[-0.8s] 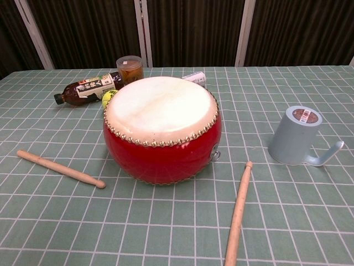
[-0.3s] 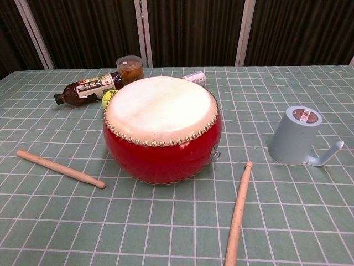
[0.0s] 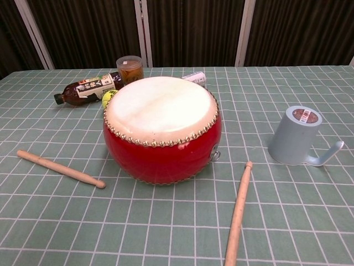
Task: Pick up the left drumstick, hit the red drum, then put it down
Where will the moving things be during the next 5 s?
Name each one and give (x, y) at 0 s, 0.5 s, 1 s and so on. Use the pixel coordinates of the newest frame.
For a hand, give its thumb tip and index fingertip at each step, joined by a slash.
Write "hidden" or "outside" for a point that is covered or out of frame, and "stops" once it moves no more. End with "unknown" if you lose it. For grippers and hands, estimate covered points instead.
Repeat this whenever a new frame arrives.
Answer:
wooden drumstick: (61, 169) (61, 169) (61, 169) (61, 169) (61, 169) (61, 169) (65, 145) (78, 91) (97, 44) (97, 98) (106, 45)
left robot hand: outside outside (11, 150)/(20, 136) (32, 163)/(40, 151) (43, 167)/(48, 158) (45, 167)/(50, 159) (43, 141)/(46, 132) (54, 93)/(55, 82) (72, 53)/(71, 39) (76, 106)/(78, 94) (83, 59)/(81, 44)

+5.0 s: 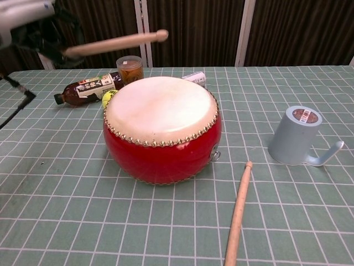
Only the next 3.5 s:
wooden drumstick: (106, 45) (90, 83) (82, 88) (59, 66) (40, 100) (26, 138) (41, 198) (43, 207)
left robot hand: (83, 59)/(81, 44) (70, 93)/(69, 81) (63, 98)/(62, 86) (36, 79)/(34, 64) (17, 109)/(17, 96) (24, 152)/(28, 144) (15, 161)/(44, 118) (17, 78)/(33, 42)

